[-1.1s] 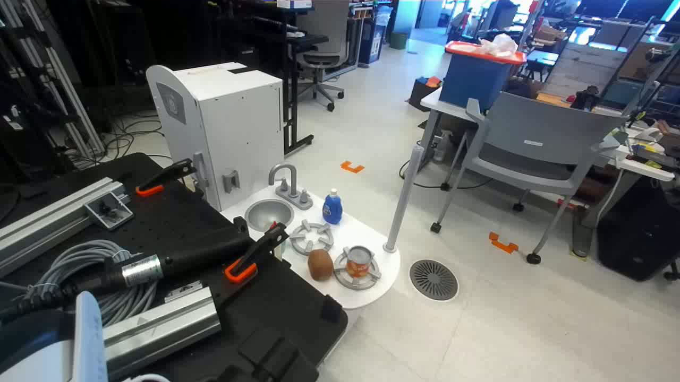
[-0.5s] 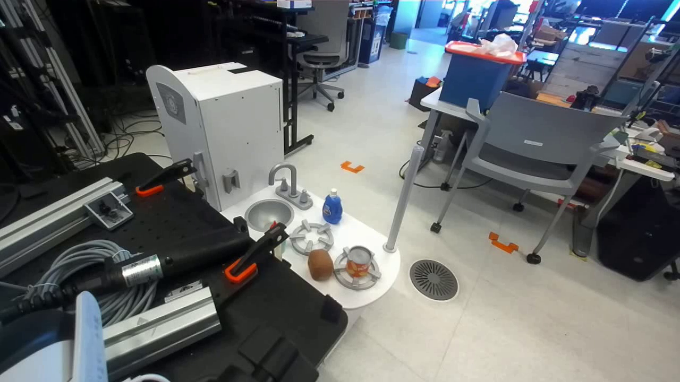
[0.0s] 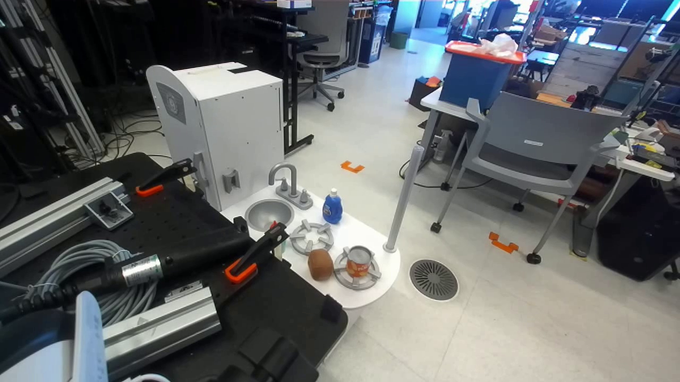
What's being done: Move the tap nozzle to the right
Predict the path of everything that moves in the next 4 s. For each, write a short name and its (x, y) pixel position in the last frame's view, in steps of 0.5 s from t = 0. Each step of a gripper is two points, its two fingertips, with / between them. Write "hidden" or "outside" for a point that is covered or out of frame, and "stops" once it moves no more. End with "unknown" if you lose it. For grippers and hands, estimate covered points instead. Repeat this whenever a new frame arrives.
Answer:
gray curved tap nozzle: (284, 177) (284, 177) (284, 177) (284, 177) (284, 177) (285, 178) (291, 180) (299, 181) (299, 181)
gripper: (150, 17)/outside (215, 67)/(200, 49) (272, 117)/(262, 103) (268, 161)/(262, 147) (277, 192)/(271, 179) (278, 201)/(272, 191) (294, 207)/(286, 199) (323, 200)/(314, 193) (297, 187)/(288, 182)

